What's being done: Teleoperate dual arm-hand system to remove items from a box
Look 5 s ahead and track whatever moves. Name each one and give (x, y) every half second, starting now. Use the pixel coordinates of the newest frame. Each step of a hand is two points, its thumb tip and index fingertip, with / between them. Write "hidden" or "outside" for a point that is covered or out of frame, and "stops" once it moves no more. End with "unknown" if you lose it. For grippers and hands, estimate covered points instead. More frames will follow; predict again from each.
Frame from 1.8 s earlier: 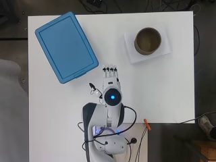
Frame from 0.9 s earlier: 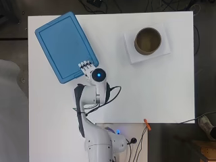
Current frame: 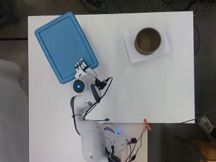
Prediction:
blue plastic lid: (66, 48) (64, 44) (61, 70) (57, 96) (56, 112) (59, 113) (62, 114) stops
red and white snack packet: hidden hidden hidden hidden (74, 53) (74, 53) (74, 53) (74, 53) hidden hidden (81, 54)
five-fingered robot hand: (80, 74)/(75, 66) (75, 66)/(70, 61) (69, 86)/(63, 84) (63, 105)/(57, 107) (62, 107)/(56, 108) (67, 83)/(62, 79) (73, 60)/(68, 50) (70, 57)/(67, 47) (71, 57)/(70, 48) (74, 57)/(72, 47) (77, 57)/(74, 46)

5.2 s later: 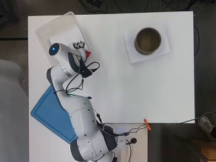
red and white snack packet: (81, 54) hidden (86, 61) hidden hidden hidden (149, 38) stops
five-fingered robot hand: (78, 57)/(75, 46) (80, 58)/(80, 47) (82, 60)/(83, 52) (80, 60)/(80, 53) (75, 56)/(72, 50) (79, 56)/(75, 49) (128, 47)/(129, 39) (138, 44)/(144, 32) (122, 46)/(133, 27) (108, 49)/(123, 26) (99, 61)/(115, 39)

